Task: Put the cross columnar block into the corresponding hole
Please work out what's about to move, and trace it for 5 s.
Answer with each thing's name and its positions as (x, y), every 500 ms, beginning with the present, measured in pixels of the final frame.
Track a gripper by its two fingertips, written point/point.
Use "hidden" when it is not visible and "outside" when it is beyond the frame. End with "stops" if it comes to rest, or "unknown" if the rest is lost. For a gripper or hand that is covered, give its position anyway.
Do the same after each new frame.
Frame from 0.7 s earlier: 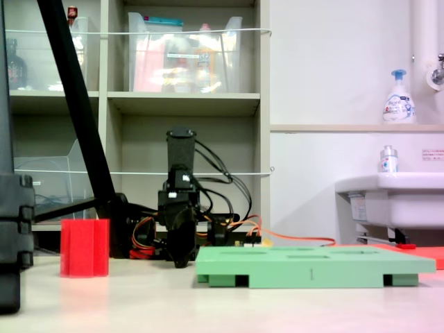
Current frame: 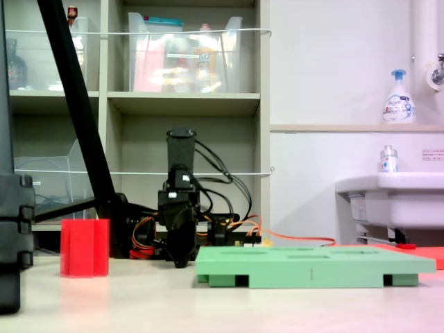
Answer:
red cross-shaped block: (85, 248) (85, 248) (85, 248) (85, 248) (85, 248) (86, 247) (92, 241) (150, 213) (248, 195) (307, 215) (344, 219)
black robot gripper: (179, 266)/(183, 266) (148, 225)/(171, 229) (118, 184)/(160, 193) (71, 169)/(137, 204) (49, 200)/(122, 240) (52, 226)/(117, 247) (65, 230)/(123, 237) (127, 201)/(184, 205) (223, 187)/(277, 188) (280, 207)/(332, 206) (314, 216)/(368, 207)

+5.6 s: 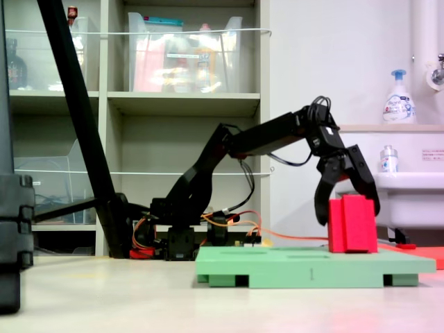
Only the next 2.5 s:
red cross-shaped block: (352, 225) (354, 232) (355, 240) (357, 248) stops
black robot gripper: (323, 224)/(376, 214) (305, 175)/(342, 168) (286, 126)/(309, 122) (267, 78)/(275, 76) (168, 152)/(187, 160) (175, 248)/(183, 250)

